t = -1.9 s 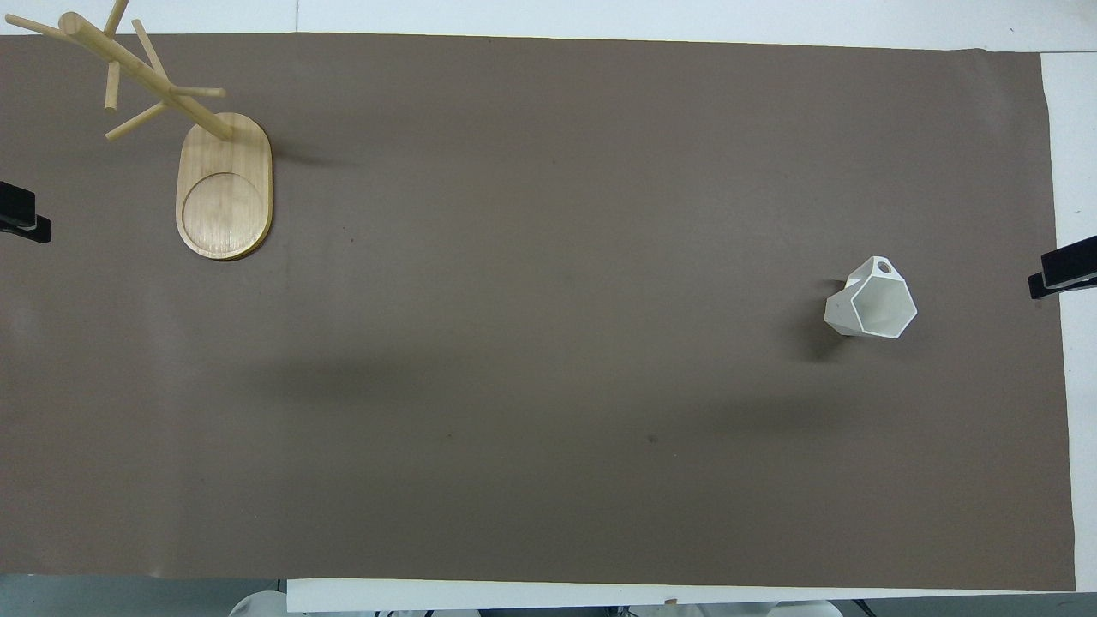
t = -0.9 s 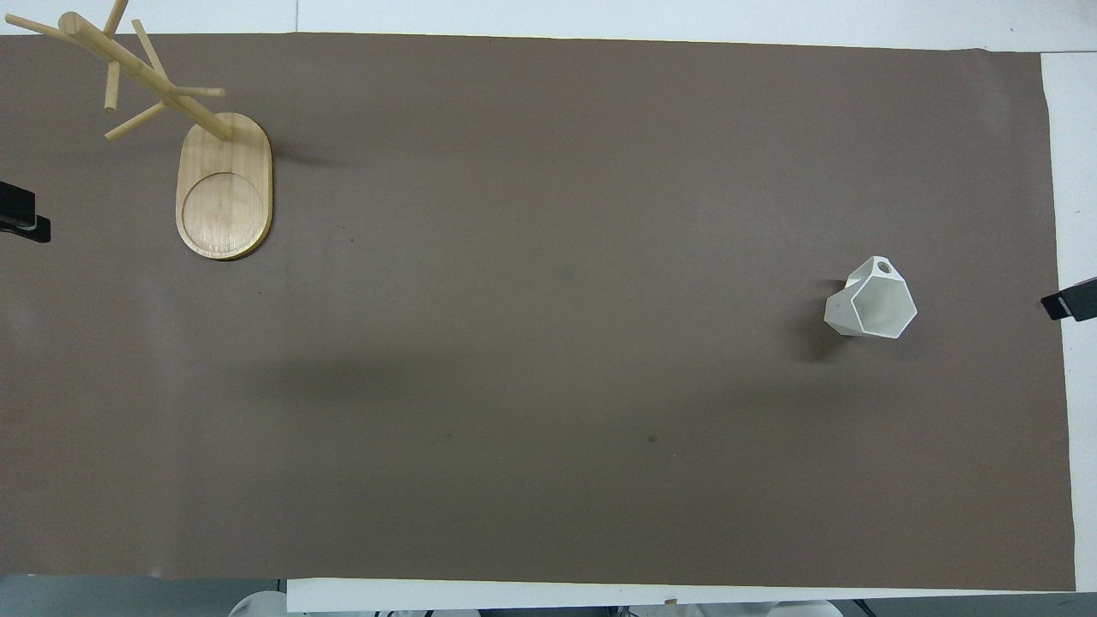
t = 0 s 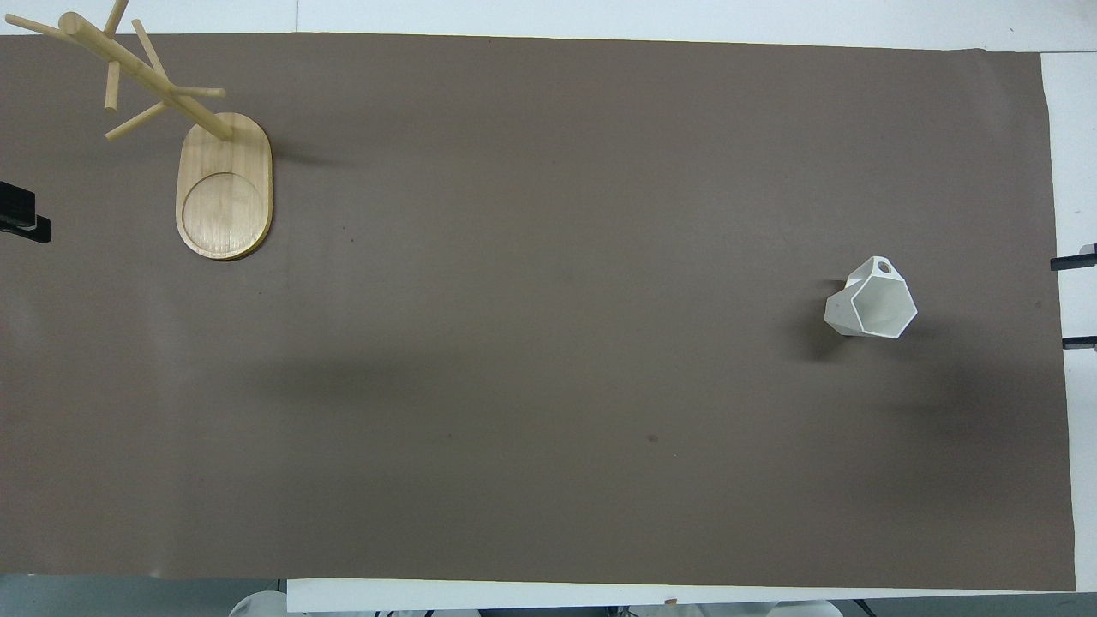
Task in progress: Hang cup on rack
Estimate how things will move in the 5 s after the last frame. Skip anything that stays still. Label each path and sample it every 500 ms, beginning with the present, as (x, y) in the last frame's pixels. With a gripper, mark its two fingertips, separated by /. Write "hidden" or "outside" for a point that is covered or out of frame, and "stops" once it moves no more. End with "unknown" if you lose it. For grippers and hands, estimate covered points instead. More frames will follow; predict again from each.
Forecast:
robot's right gripper: (1051, 266)/(1063, 339) (925, 270)/(937, 333) (904, 266)/(914, 329) (899, 273)/(906, 335) (878, 283)/(885, 344) (863, 289)/(872, 350) (859, 288)/(868, 349) (860, 269)/(862, 330) (849, 278)/(853, 339) (837, 280)/(842, 341) (818, 286)/(824, 339)

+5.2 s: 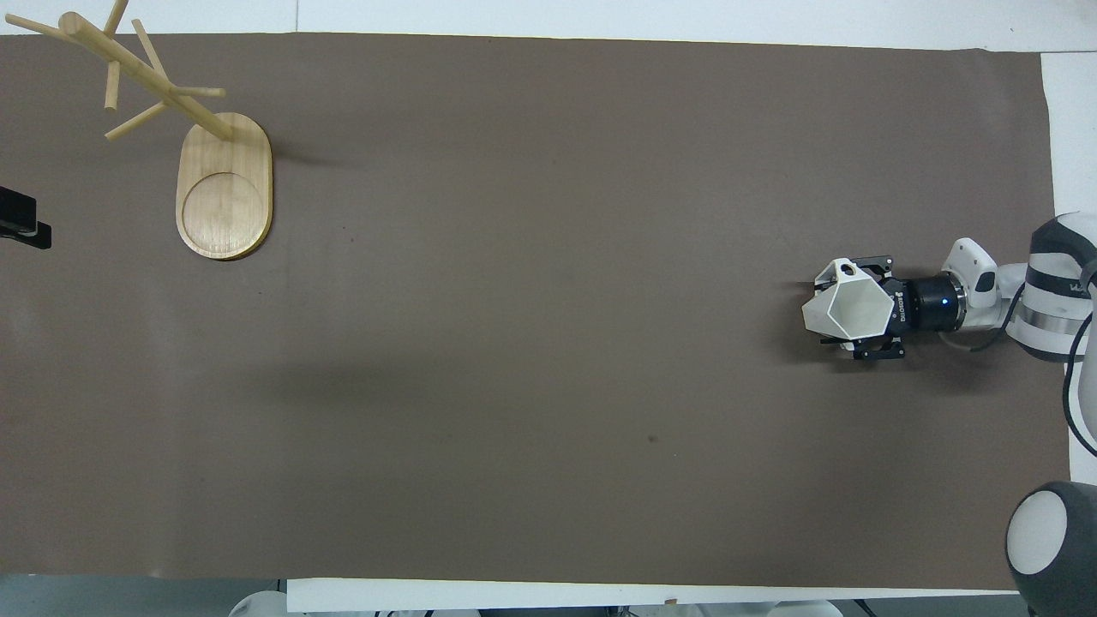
white faceted cup: (848, 302) (763, 261) (630, 225) (521, 210) (425, 237) (385, 261) (389, 258) (393, 257) (396, 255) (394, 253) (393, 245)
robot's left gripper: (36, 237)/outside (38, 241)/outside (43, 250)/outside (75, 244)/outside (168, 221)/(78, 241) (324, 227)/(243, 235) (378, 247)/(306, 251) (369, 258)/(327, 261) (359, 259)/(353, 260) stops
robot's right gripper: (813, 288)/(819, 337) (730, 248)/(733, 298) (603, 213)/(599, 264) (499, 198)/(490, 250) (400, 231)/(383, 285) (382, 244)/(364, 298) (385, 242)/(366, 295) (386, 241)/(367, 295) (388, 239)/(368, 292) (401, 228)/(376, 293) (462, 213)/(444, 278)

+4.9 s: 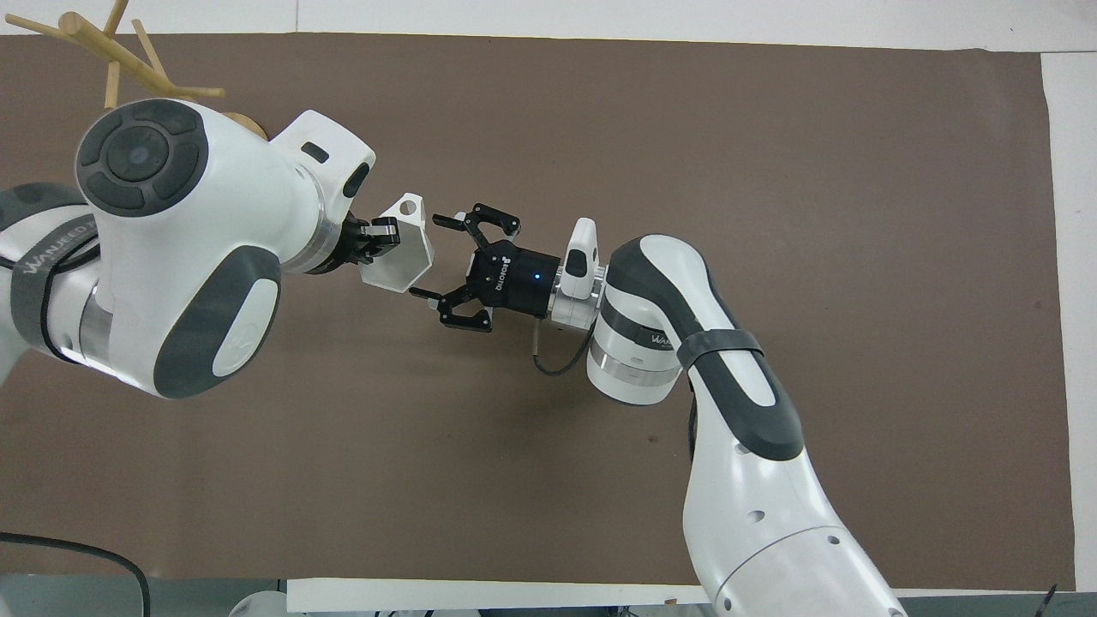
white faceted cup: (394, 247) (389, 238) (384, 175) (359, 169) (321, 166) (281, 173) (275, 148) (254, 124) (252, 118) (244, 117) (234, 118)
robot's left gripper: (362, 252)/(357, 253) (356, 248)/(351, 249) (351, 191)/(347, 193) (345, 191)/(342, 194) (292, 184)/(290, 186) (256, 203)/(254, 205) (250, 170)/(248, 173) (231, 147)/(229, 150) (234, 146)/(233, 149) (224, 144)/(223, 147) (212, 145)/(211, 148)
robot's right gripper: (434, 220)/(413, 286) (566, 193)/(556, 260) (711, 198)/(712, 264) (820, 208)/(822, 268) (897, 209)/(882, 253) (936, 233)/(901, 251) (991, 271)/(933, 273) (1045, 305)/(965, 305) (1089, 290)/(1003, 287) outside/(1012, 285) outside/(1023, 285)

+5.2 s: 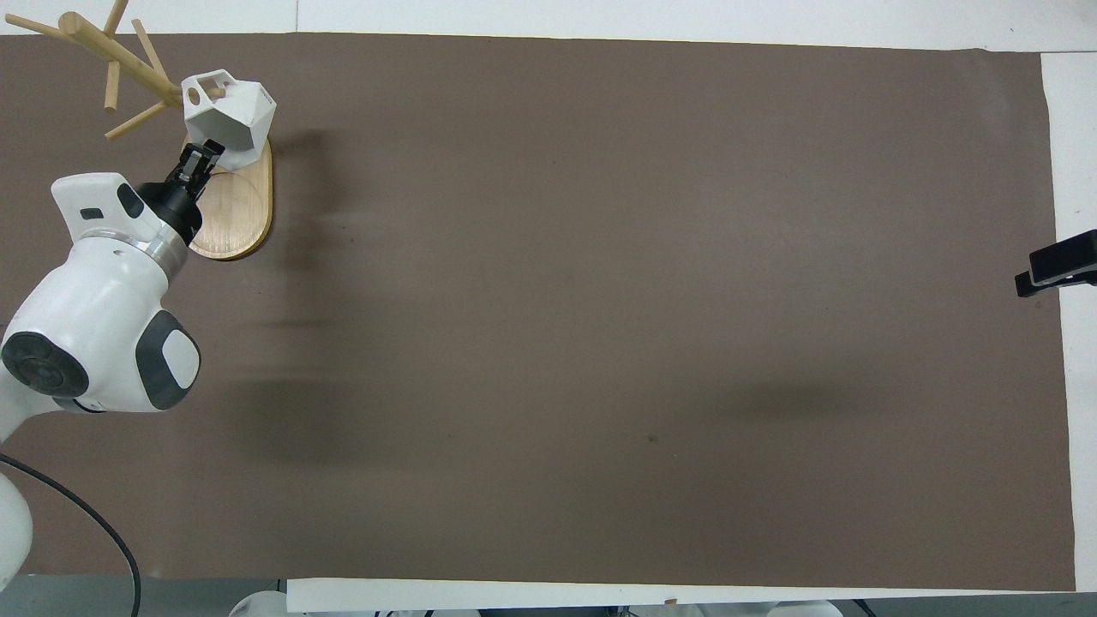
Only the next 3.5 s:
robot's left gripper: (210, 144)/(209, 147) (208, 138)/(204, 149) (211, 137)/(204, 154) (211, 141)/(201, 163) (204, 173)/(187, 203) (182, 210)/(140, 249) (147, 233)/(67, 271) (74, 223)/outside

